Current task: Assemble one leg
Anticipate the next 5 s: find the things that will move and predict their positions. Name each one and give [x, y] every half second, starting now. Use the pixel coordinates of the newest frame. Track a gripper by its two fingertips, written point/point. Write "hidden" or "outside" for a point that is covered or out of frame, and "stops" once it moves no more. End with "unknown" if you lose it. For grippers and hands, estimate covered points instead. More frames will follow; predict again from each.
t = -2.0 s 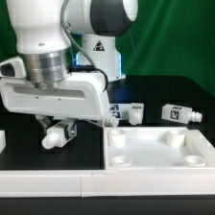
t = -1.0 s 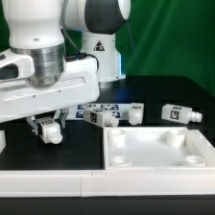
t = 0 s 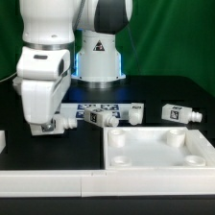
white table leg with tags: [51, 124] [44, 123] [45, 121] [47, 121] [48, 123] stops
gripper: [50, 127]/[53, 120] [48, 124]/[43, 118] [50, 120]/[39, 116] [50, 120]/[38, 116] [55, 122]/[32, 114] [53, 120]/[27, 109] [43, 112]/[36, 95] [42, 114]/[51, 97] [37, 113]/[59, 101] [33, 110]/[66, 106] [38, 108]/[71, 109]

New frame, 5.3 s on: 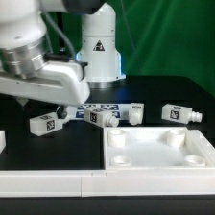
white table leg with tags: [48, 123] [48, 123] [48, 123] [48, 123] [53, 119] [74, 102] [96, 91] [119, 91] [140, 97] [199, 99] [192, 106]
gripper: [31, 110]/[59, 115] [33, 111]/[59, 117] [32, 110]/[54, 118] [32, 115]/[54, 123] [35, 119]/[50, 125] [51, 112]/[61, 115] [73, 91]/[85, 94] [107, 86]/[123, 87] [120, 90]/[137, 90] [183, 89]/[203, 87] [180, 93]/[199, 93]

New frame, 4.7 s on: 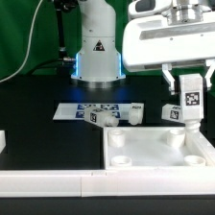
white table leg with tags: [192, 102] [191, 108] [197, 116] [199, 127] [200, 128] [202, 130] [202, 131] [201, 131] [199, 130] [197, 133] [198, 137]
gripper: [182, 91]/[201, 90] [180, 96]/[199, 96] [183, 100]/[202, 100] [188, 115]/[207, 115] [184, 119]/[203, 119] [191, 120]/[210, 120] [192, 115]/[211, 115] [192, 119]/[210, 119] [188, 117]/[207, 118] [188, 122]/[206, 122] [188, 127]/[207, 127]

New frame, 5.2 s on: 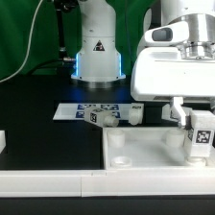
white table leg with tags: [200, 137] [198, 138] [194, 138] [194, 138] [195, 138] [195, 137] [195, 137] [195, 137] [192, 137] stops
white square tabletop with sockets: [156, 150] [154, 150] [150, 150] stops
gripper: [191, 127]/[209, 127] [189, 126]/[208, 127] [184, 127]/[203, 128] [185, 127]/[203, 128] [174, 127]/[213, 128] [179, 110]/outside [170, 123]/[213, 122] [184, 122]/outside [162, 121]/[205, 123] [168, 119]/[213, 120] [173, 123]/[207, 125]

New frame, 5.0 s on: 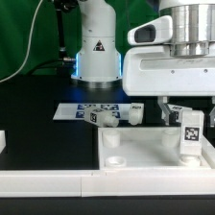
white table leg with tags: [191, 137] [191, 137] [191, 137] [192, 137] [195, 138] [195, 138] [194, 138] [192, 138] [196, 139] [199, 139] [199, 139]
white square tabletop with sockets: [150, 150] [151, 150] [152, 150] [152, 150] [152, 150] [152, 150] [152, 150] [151, 150] [156, 150] stops
gripper: [173, 123]/[207, 125] [181, 123]/[199, 125] [188, 123]/[199, 127] [191, 124]/[196, 128] [180, 117]/[213, 123] [171, 122]/outside [182, 124]/[204, 126] [184, 124]/[202, 127] [191, 124]/[199, 129] [187, 122]/[206, 131] [183, 120]/outside

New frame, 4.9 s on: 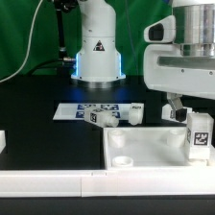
gripper: [184, 120]/outside [176, 122]/outside [188, 123]/[209, 126] [190, 122]/[207, 127] [196, 123]/[200, 129] [188, 119]/outside [181, 121]/outside [183, 126]/outside [191, 125]/[208, 129] [196, 125]/[203, 131] [188, 124]/[210, 134]

